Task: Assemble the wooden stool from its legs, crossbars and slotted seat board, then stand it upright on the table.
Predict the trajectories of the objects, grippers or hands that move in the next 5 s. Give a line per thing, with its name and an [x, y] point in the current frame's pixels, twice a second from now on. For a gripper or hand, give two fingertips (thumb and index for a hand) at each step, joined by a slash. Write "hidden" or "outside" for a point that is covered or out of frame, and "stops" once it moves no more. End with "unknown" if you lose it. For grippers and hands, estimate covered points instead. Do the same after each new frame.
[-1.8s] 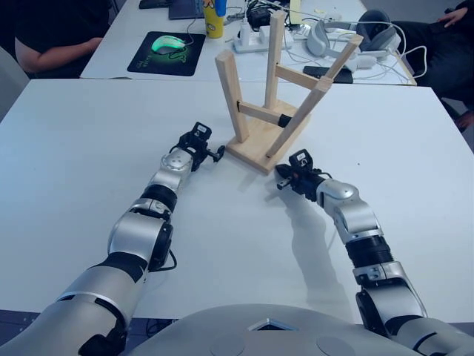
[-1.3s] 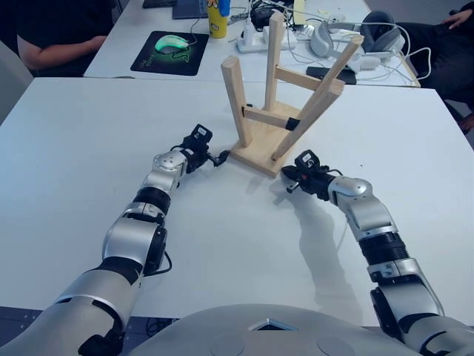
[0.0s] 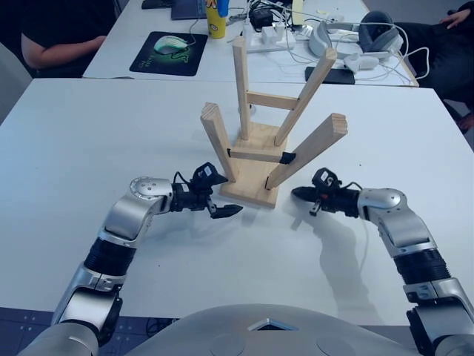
wooden stool: [270, 135] [269, 134] [269, 134] [269, 134] [274, 135] [284, 136] [284, 136] [283, 136] stops
left gripper: [243, 208]/[227, 180] [258, 206]/[242, 178] [243, 201]/[226, 174] [214, 192]/[197, 170] [232, 197]/[223, 181] [222, 171]/[217, 162] [207, 82]/[204, 77] [238, 92]/[236, 88] [263, 101]/[260, 97] [261, 99]/[258, 96] [259, 98]/[257, 94]
right gripper: [291, 192]/[293, 189] [310, 140]/[313, 137] [312, 133]/[315, 130] [293, 171]/[296, 168] [287, 169]/[289, 166] [304, 161]/[306, 158] [351, 128]/[354, 125] [353, 100]/[356, 97] [352, 76]/[356, 74] [339, 72]/[343, 69] [327, 68]/[331, 64]

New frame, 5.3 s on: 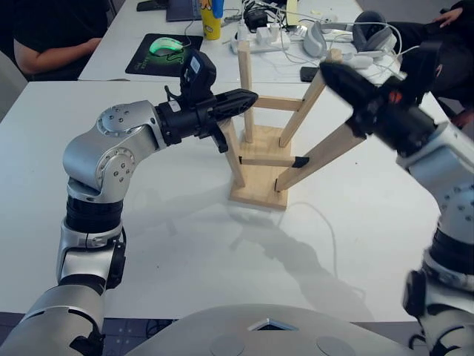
wooden stool: [281, 139] [283, 140] [283, 140] [281, 139] [286, 142] [284, 142] [288, 140] [290, 140] [292, 133] [293, 129] [295, 128]
left gripper: [258, 97]/[256, 93] [258, 98]/[256, 95] [259, 100]/[257, 96] [261, 102]/[258, 99] [268, 106]/[265, 102] [268, 106]/[265, 102] [273, 108]/[270, 104] [258, 89]/[254, 85] [260, 82]/[256, 78] [245, 99]/[241, 95] [245, 104]/[241, 101]
right gripper: [319, 66]/[323, 62] [311, 75]/[315, 71] outside outside outside [312, 80]/[315, 76] outside outside [368, 1]/[373, 0] outside outside
hand on the right: [433, 21]/[440, 27] [440, 22]/[446, 28] outside outside [443, 22]/[449, 28] [439, 23]/[446, 29] [440, 22]/[447, 27] outside outside outside outside

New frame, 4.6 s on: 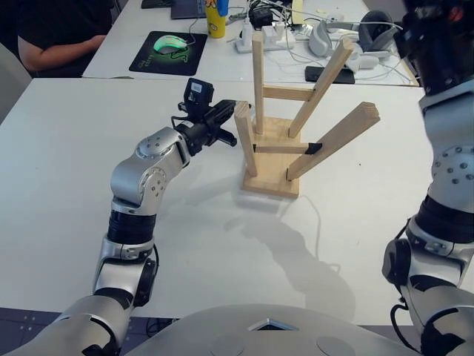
wooden stool: [293, 128] [295, 128] [303, 129] [307, 129] [299, 129] [286, 124] [283, 117] [282, 116] [295, 115] [311, 113] [317, 112]
left gripper: [241, 104]/[237, 100] [246, 104]/[243, 101] [243, 109]/[239, 106] [221, 105]/[217, 104] [214, 95]/[210, 95] [226, 89]/[222, 88] [188, 76]/[184, 76] [156, 73]/[152, 73] [173, 76]/[169, 75] [202, 79]/[198, 78] [226, 79]/[222, 79]
right gripper: outside outside outside outside [375, 109]/[379, 107] [351, 105]/[355, 103] [372, 99]/[376, 98] [410, 96]/[414, 95] [432, 91]/[436, 90] [449, 85]/[453, 84] [436, 83]/[440, 82]
hand on the right: outside outside outside outside [439, 22]/[446, 28] [434, 22]/[444, 25] [422, 31]/[432, 33] [432, 55]/[437, 64] outside outside outside

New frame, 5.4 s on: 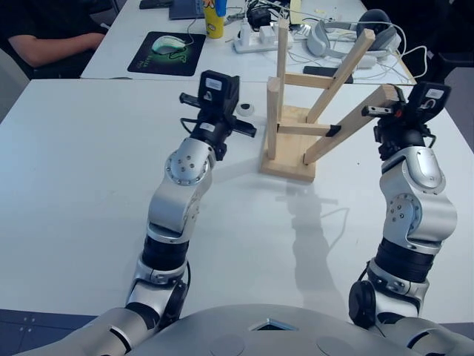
wooden stool: [309, 111] [306, 111] [278, 99] [243, 102] [242, 102] [247, 103] [254, 107] [257, 109] [259, 108] [260, 107] [267, 107]
left gripper: [240, 76]/[236, 76] [213, 71]/[210, 70] [303, 85]/[299, 82] [269, 71]/[265, 69] [186, 50]/[182, 48] [189, 75]/[185, 74] [205, 92]/[201, 90] [163, 83]/[160, 82] [146, 77]/[142, 76] [137, 74]/[134, 74] [182, 104]/[178, 102]
right gripper: [390, 86]/[394, 85] [426, 93]/[430, 93] [304, 114]/[307, 112] [312, 124]/[316, 122] [303, 114]/[307, 112] [295, 106]/[299, 104] [300, 108]/[304, 105] [336, 104]/[340, 102] [349, 103]/[353, 102] [355, 105]/[358, 103] [320, 121]/[323, 119]

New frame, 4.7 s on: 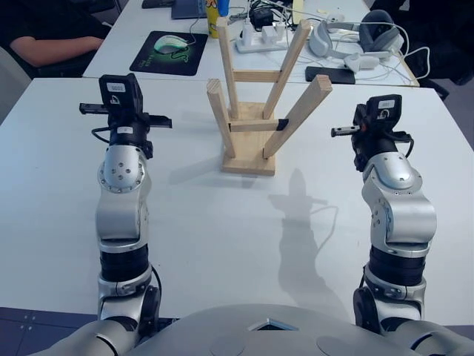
wooden stool: [260, 107] [272, 106] [278, 106] [278, 105] [278, 106] [278, 106] [278, 106] [278, 106] [280, 105] [275, 104] [268, 139]
left gripper: [134, 73]/[130, 73] [214, 124]/[210, 122] [245, 155]/[242, 152] [224, 146]/[221, 144] [216, 135]/[213, 133] [213, 131]/[209, 129] [210, 129]/[207, 127] [208, 128]/[204, 125] [217, 129]/[213, 126] [216, 126]/[212, 124] [194, 157]/[192, 154]
right gripper: [357, 105]/[361, 104] [295, 131]/[298, 129] [265, 159]/[267, 156] [277, 159]/[279, 156] [277, 158]/[280, 155] [269, 162]/[275, 158] [259, 162]/[270, 154] [248, 161]/[265, 151] [250, 151]/[265, 144] [254, 151]/[268, 146] [271, 190]/[283, 181]
hand on the left: outside outside outside [98, 46]/[95, 54] [88, 19]/[89, 28] [84, 14]/[87, 23] [88, 35]/[88, 44] [93, 56]/[89, 64] stops

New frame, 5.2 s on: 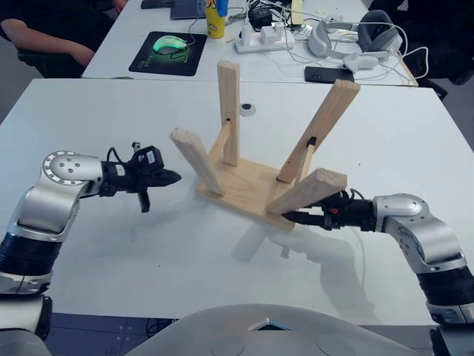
wooden stool: [265, 163] [263, 174] [263, 174] [264, 174] [263, 175] [262, 178] [261, 176] [261, 176] [260, 176] [260, 180] [259, 203]
left gripper: [181, 179]/[180, 176] [168, 190]/[166, 187] [182, 183]/[180, 181] [190, 186]/[187, 183] [195, 197]/[193, 194] [190, 214]/[188, 211] [186, 214]/[184, 211] [191, 219]/[189, 216] [192, 218]/[189, 215] [191, 222]/[189, 219] [187, 240]/[185, 236]
right gripper: [281, 215]/[292, 203] [294, 243]/[302, 221] [304, 241]/[311, 220] [302, 227]/[309, 218] [298, 226]/[301, 223] [307, 221]/[309, 218] [309, 219]/[312, 216] [303, 227]/[306, 224] [303, 229]/[305, 225] [302, 235]/[304, 231] [302, 259]/[303, 255]

